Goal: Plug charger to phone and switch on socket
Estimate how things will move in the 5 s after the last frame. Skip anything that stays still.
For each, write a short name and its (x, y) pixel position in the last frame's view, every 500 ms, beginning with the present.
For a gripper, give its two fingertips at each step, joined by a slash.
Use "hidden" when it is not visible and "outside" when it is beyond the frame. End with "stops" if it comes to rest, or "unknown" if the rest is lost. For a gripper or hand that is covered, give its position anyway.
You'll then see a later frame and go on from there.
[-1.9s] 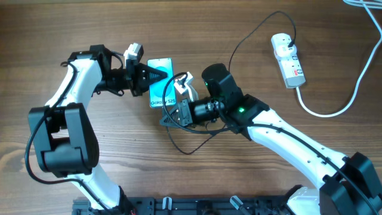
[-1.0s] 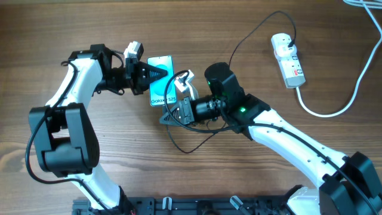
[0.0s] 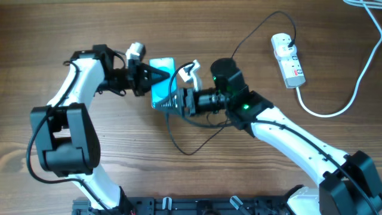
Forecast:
blue-screen smartphone: (163, 82) (169, 87) (175, 87) (177, 87) (179, 86) (177, 87) (179, 89) (200, 93) (221, 97) stops
black charger cable: (230, 83) (233, 85) (235, 85) (236, 85) (236, 85) (235, 86) (236, 86) (245, 86) (257, 85) (260, 85) (261, 84)
robot's left gripper: (170, 77)/(170, 76) (175, 80)/(175, 80) (181, 80)/(181, 80) (183, 80)/(183, 79) (186, 80)/(186, 79) (190, 83)/(189, 79) (187, 82)/(186, 77) (178, 88)/(183, 83) (161, 97)/(178, 94) stops
robot's right gripper: (157, 103)/(169, 104) (163, 97)/(174, 99) (172, 97)/(177, 99) (173, 98)/(176, 99) (174, 98)/(175, 99) (172, 102)/(172, 102) (175, 102)/(176, 103) (198, 107)/(199, 107) (221, 110)/(222, 110) (224, 110)/(224, 110) (220, 109)/(221, 109)

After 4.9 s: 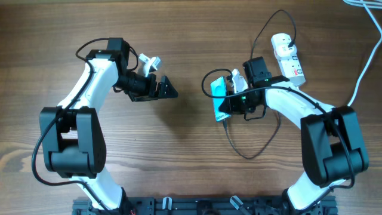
robot's right gripper: (221, 109)/(221, 109) (219, 109)/(224, 110) (217, 110)/(225, 110) (214, 108)/(227, 109) (210, 106)/(229, 107) (212, 104)/(233, 105) (217, 108)/(238, 111) (250, 70)/(280, 71) (289, 58)/(318, 67) (301, 59)/(327, 70) (304, 52)/(328, 64)

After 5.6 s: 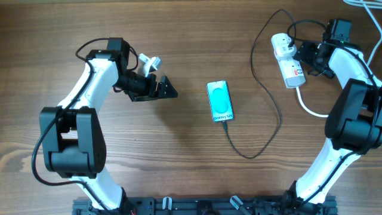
robot's right gripper: (300, 55)/(323, 67) (299, 57)/(322, 69) (296, 56)/(318, 68) (295, 56)/(317, 70) (295, 57)/(317, 71) (294, 58)/(316, 72) (293, 60)/(315, 74) (292, 63)/(313, 77) (295, 59)/(317, 73) (294, 61)/(315, 75) (294, 58)/(316, 71)

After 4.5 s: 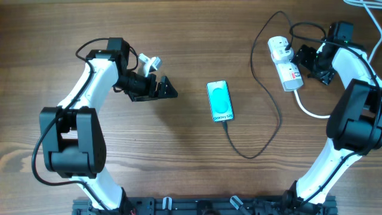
robot's right gripper: (294, 61)/(315, 75) (294, 58)/(316, 71) (293, 59)/(314, 73) (292, 60)/(314, 73) (293, 61)/(314, 75) (290, 61)/(312, 74) (293, 62)/(316, 76) (291, 66)/(316, 74) (294, 53)/(319, 58) stops

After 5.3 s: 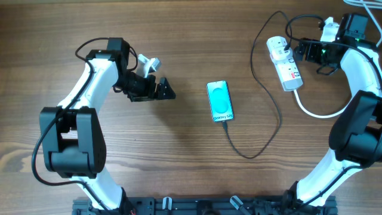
robot's left gripper: (155, 98)/(174, 97) (155, 99)/(177, 108) (164, 79)/(187, 91) (143, 91)/(168, 103) (120, 124)/(147, 131) (113, 135)/(141, 139) (101, 115)/(133, 119) (96, 112)/(130, 116) stops
robot's right gripper: (295, 51)/(320, 56) (295, 51)/(320, 56) (295, 51)/(320, 56) (295, 51)/(320, 56) (295, 51)/(320, 56) (295, 51)/(320, 56) (295, 51)/(320, 56) (295, 51)/(320, 56) (295, 51)/(320, 56) (295, 51)/(320, 56) (314, 23)/(347, 26)

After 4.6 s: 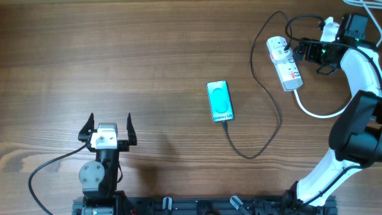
robot's right gripper: (295, 51)/(320, 56) (318, 19)/(353, 22) (323, 60)/(334, 63) (275, 123)/(298, 131) (261, 110)/(279, 111) (255, 118)/(278, 119) (257, 123)/(281, 125) (258, 128)/(282, 131) (261, 119)/(286, 120) (268, 112)/(295, 109) (270, 112)/(297, 108)

